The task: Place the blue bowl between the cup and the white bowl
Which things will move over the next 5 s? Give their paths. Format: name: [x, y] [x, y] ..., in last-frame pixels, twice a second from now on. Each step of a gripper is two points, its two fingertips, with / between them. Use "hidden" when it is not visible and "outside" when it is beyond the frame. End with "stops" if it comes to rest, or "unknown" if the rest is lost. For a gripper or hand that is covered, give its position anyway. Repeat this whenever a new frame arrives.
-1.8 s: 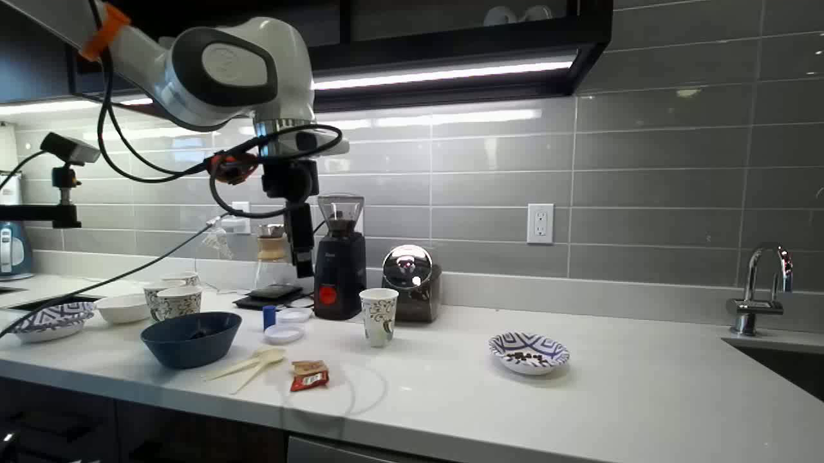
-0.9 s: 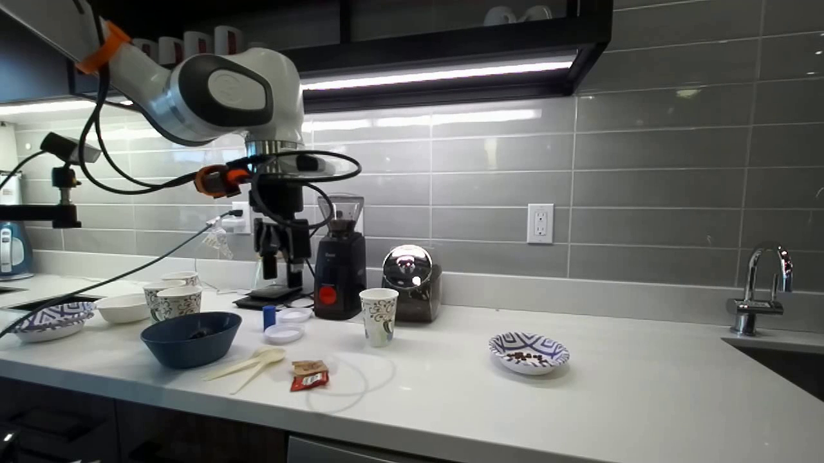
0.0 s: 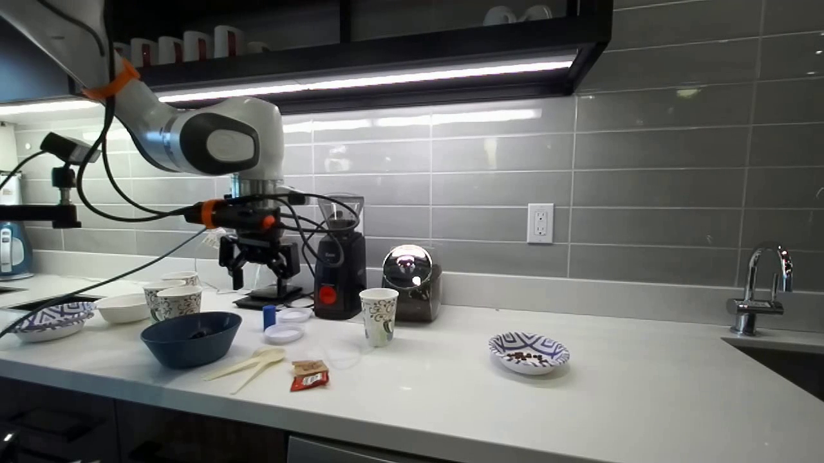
dark blue bowl: [191, 340] [191, 340] [191, 340] [191, 340] [189, 340] [187, 340] [185, 340] [179, 341] [173, 342] [171, 334] [170, 321]
gripper: [281, 295]/[241, 289] [282, 296]/[241, 289] [274, 295]/[232, 288] [269, 304]/[227, 297] [260, 313]/[219, 305] [250, 322]/[214, 315] [236, 326]/[223, 324] [230, 331]/[223, 329] [227, 335]/[220, 333] [219, 337]/[217, 337] [222, 322]/[220, 321]

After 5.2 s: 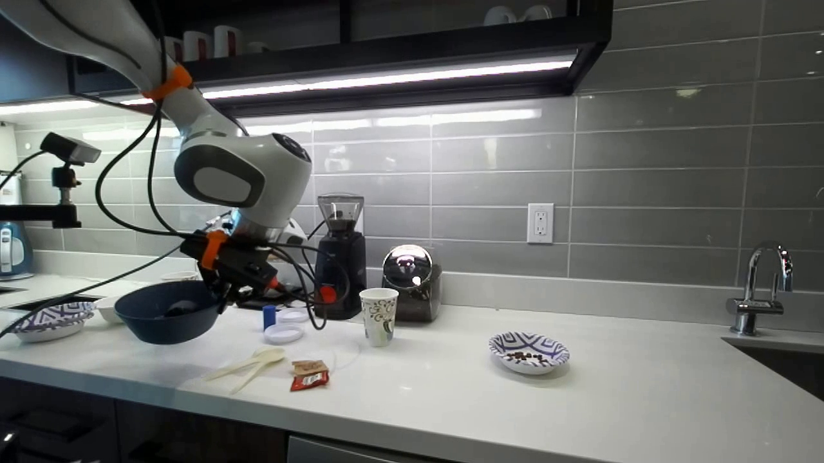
dark blue bowl: [169, 311] [177, 286] [223, 265] [234, 264] [298, 264] [372, 273] [422, 290] [447, 299] [454, 307] [458, 316] [459, 322]
gripper: [221, 312]/[219, 311] [222, 295]/[221, 294] [264, 279]/[262, 277] [265, 280]/[264, 277] [316, 279]/[315, 277] [383, 297]/[383, 294] [435, 314]/[435, 311] [452, 313]/[452, 311] [463, 317]/[462, 315] [469, 329]/[469, 327] [468, 333]/[468, 332]

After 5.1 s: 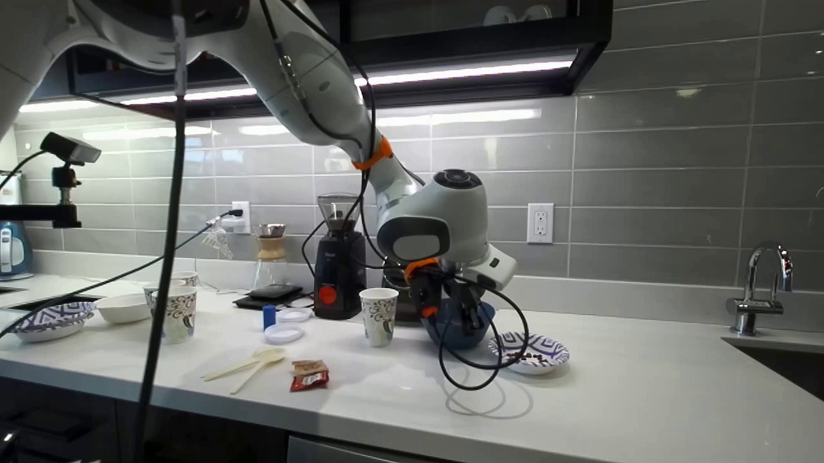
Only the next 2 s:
gripper: [468, 335]/[468, 333] [470, 339]/[466, 330] [438, 314]/[421, 288] [426, 321]/[392, 296] [393, 276]/[354, 270]

